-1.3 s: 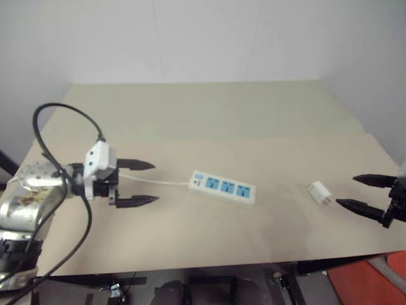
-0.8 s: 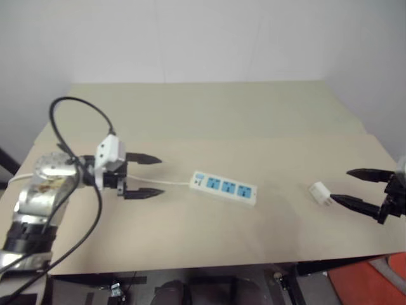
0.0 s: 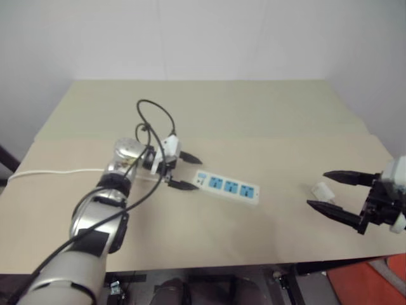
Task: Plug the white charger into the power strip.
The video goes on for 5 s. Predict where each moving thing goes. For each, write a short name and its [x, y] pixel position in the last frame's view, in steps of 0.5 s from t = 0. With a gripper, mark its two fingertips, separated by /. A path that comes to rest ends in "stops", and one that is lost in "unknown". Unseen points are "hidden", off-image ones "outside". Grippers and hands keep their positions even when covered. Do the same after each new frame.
white power strip with blue sockets: [224, 188] [226, 186] [228, 184] [230, 182] [221, 185] [221, 186] [221, 186] [223, 187] [224, 187] stops
left gripper: [203, 163]/[199, 188] [203, 166]/[201, 190] [202, 168]/[203, 192] [201, 170]/[204, 193] [193, 175]/[197, 199] [195, 170]/[198, 194] [195, 168]/[200, 194] [203, 174]/[207, 199] [206, 176]/[210, 201] stops
right gripper: [322, 174]/[306, 201] [323, 176]/[307, 203] [324, 178]/[307, 205] [325, 179]/[308, 205] [313, 176]/[297, 203] [306, 173]/[291, 198] [307, 171]/[291, 196] [305, 170]/[289, 195] [304, 170]/[288, 194] [305, 170]/[288, 194] [319, 164]/[300, 185]

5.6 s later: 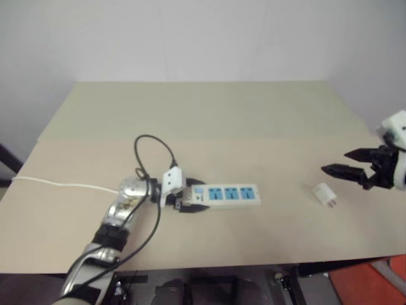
white charger: [323, 193] [323, 193] [323, 193] [323, 193] [320, 192] [315, 183] [287, 158] [238, 164] [216, 181] [207, 188] [210, 189]
left gripper: [206, 183]/[210, 207] [209, 187]/[214, 211] [211, 191]/[218, 214] [209, 192]/[217, 215] [207, 192]/[214, 216] [206, 193]/[213, 217] [206, 192]/[211, 216] stops
right gripper: [344, 155]/[321, 168] [330, 166]/[317, 175] [316, 177]/[312, 183] [311, 184]/[307, 190] [307, 188]/[304, 194] [304, 179]/[301, 184] [280, 152]/[275, 158] [233, 155]/[228, 165] [212, 173]/[207, 183] [203, 179]/[199, 190] [206, 181]/[202, 193]

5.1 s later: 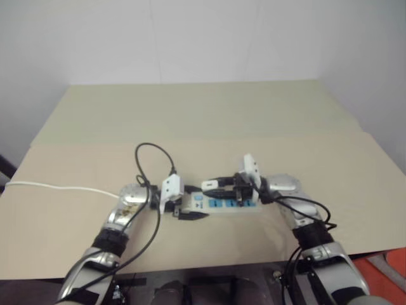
white charger: [211, 189] [214, 191] [218, 192] [220, 193] [220, 194] [218, 194] [216, 193] [214, 193] [214, 193] [210, 193] [210, 193]
right gripper: [207, 181]/[202, 193] [209, 182]/[205, 194] [213, 183]/[209, 195] [216, 184]/[212, 197] [216, 185]/[211, 199] [215, 185]/[210, 198] [213, 184]/[208, 197] [211, 184]/[206, 197] [211, 184]/[206, 198] [216, 178]/[214, 201] [237, 173]/[235, 196]

